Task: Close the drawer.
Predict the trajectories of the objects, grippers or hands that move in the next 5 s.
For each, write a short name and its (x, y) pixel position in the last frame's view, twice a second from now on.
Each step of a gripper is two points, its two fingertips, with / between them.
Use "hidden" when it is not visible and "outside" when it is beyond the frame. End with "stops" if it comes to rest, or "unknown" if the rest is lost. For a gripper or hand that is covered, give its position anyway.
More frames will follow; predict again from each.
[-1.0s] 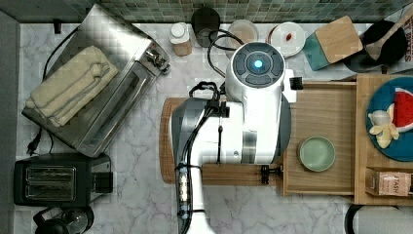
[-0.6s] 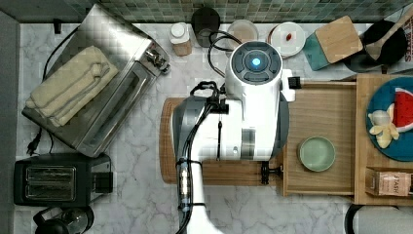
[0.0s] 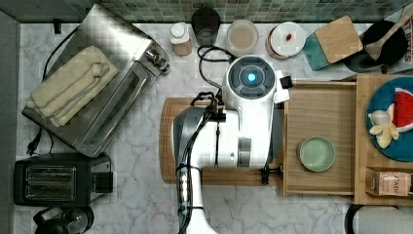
wooden drawer with black handle: (318, 137) (318, 137) (318, 137) (318, 137) (318, 137) (318, 137) (320, 137) (325, 137) (341, 138) (366, 138) (387, 138)
small green bowl: (317, 154) (317, 154) (317, 154) (317, 154) (317, 154) (318, 154) (319, 154) (323, 154) (339, 154) hidden hidden
gripper: (242, 112)/(237, 109) (235, 122)/(229, 120) (227, 115)/(221, 114) (229, 120)/(224, 120) (231, 123)/(226, 123) (238, 127)/(232, 127) (248, 127)/(243, 127) (267, 131)/(262, 131) (283, 131)/(278, 132) (306, 132)/(300, 133) (329, 133)/(324, 132)

